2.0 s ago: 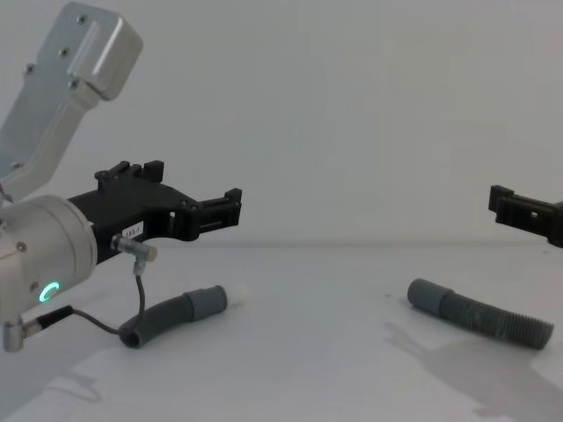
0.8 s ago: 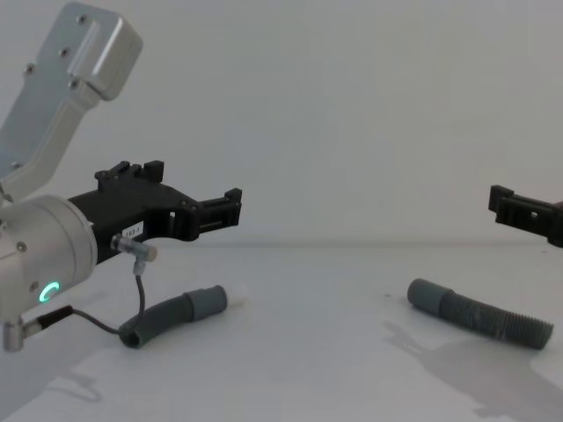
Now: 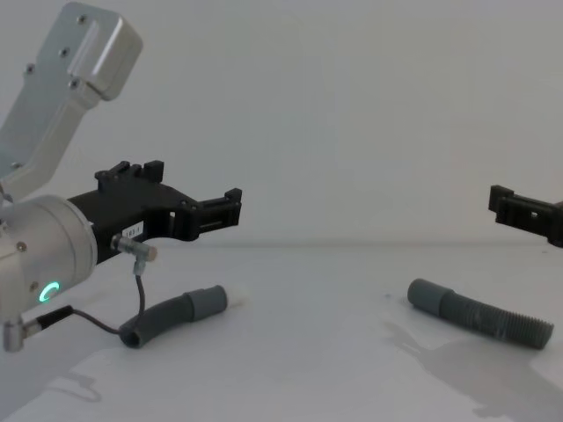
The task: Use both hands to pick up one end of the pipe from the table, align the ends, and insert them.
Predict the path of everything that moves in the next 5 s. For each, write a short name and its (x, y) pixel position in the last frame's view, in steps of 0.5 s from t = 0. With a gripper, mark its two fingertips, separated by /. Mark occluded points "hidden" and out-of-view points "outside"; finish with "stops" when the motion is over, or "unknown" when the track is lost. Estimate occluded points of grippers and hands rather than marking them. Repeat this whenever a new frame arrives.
robot's left gripper: (162, 168)/(235, 197) (162, 167)/(235, 197) (195, 180)/(258, 210) (209, 207)/(261, 234) (193, 224)/(246, 246) (182, 232)/(237, 251) (172, 263)/(228, 281) (174, 274)/(229, 293) (171, 286)/(224, 307) (163, 295)/(216, 318) (166, 299)/(211, 318)

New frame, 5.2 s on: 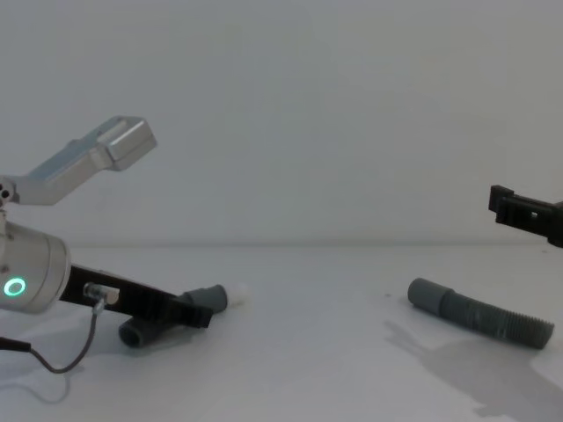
grey corrugated hose with white connector: (182, 311) (183, 312) (184, 313) (191, 305) (205, 284) (233, 244) (257, 216) (259, 213) (259, 219) stops
robot's left gripper: (170, 301)/(207, 317) (178, 305)/(194, 312) (178, 305)/(194, 312) (179, 304)/(195, 310) (200, 277)/(214, 284) (229, 237)/(241, 245) (254, 209)/(261, 219) (258, 206)/(260, 217) (259, 212)/(260, 223) stops
robot's right gripper: (493, 193)/outside (493, 193)/outside (493, 193)/outside (493, 193)/outside (493, 193)/outside (493, 193)/outside (493, 193)/outside (493, 193)/outside (493, 193)/outside (492, 200)/outside (467, 230)/(535, 203)

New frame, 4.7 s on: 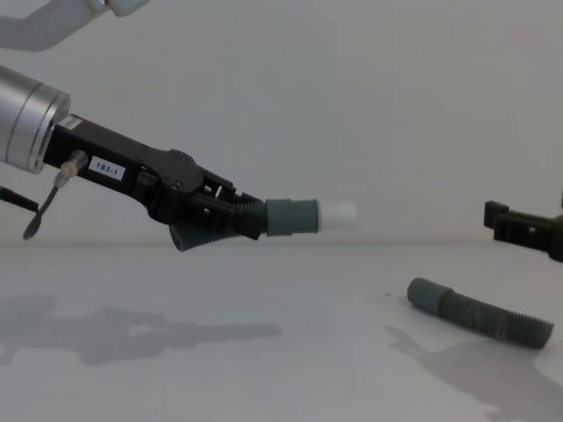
robot's right gripper: (487, 209)/outside (450, 242)/(511, 210) (415, 251)/(459, 216) (416, 259)/(457, 225) (435, 303)/(478, 264) (433, 296)/(479, 260) (437, 288)/(483, 261) (428, 294)/(472, 270) (428, 310)/(471, 283) (428, 316)/(468, 288) (436, 312)/(459, 296)

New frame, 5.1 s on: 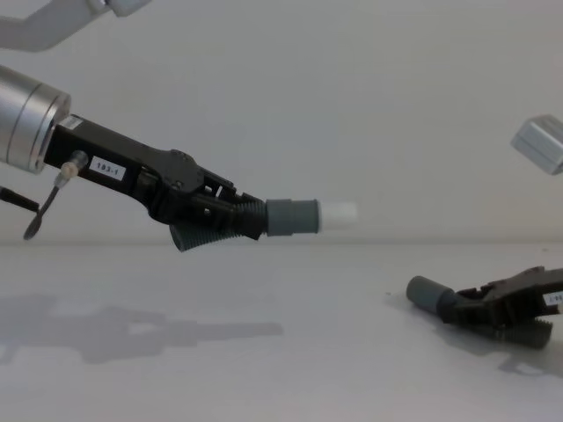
grey corrugated hose with open socket: (478, 316) (476, 316) (476, 316) (476, 316) (499, 299) (542, 247) (559, 203) (558, 197) (542, 224) (512, 235) (479, 232)
robot's right gripper: (440, 310)/(457, 298) (444, 307)/(454, 300) (444, 307)/(454, 300) (444, 307)/(454, 300) (466, 289)/(476, 281) (519, 246)/(529, 235) (553, 202)/(559, 187) (556, 198)/(557, 179) (516, 236)/(514, 215) (480, 249)/(476, 228) (452, 244)/(446, 222)

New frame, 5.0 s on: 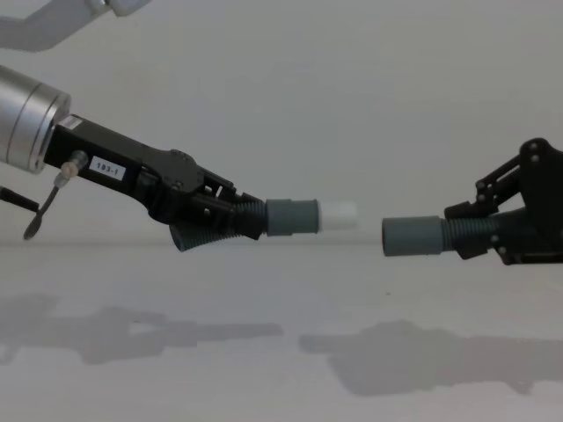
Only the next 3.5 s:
grey corrugated hose with open socket: (479, 232) (466, 222) (461, 217) (454, 214) (447, 210) (443, 205) (439, 200) (436, 197)
robot's right gripper: (452, 244)/(446, 222) (439, 233)/(433, 211) (434, 229)/(428, 208) (429, 221)/(423, 200) (419, 220)/(414, 199) (414, 219)/(408, 199) (410, 211)/(405, 191) (409, 208)/(404, 189)

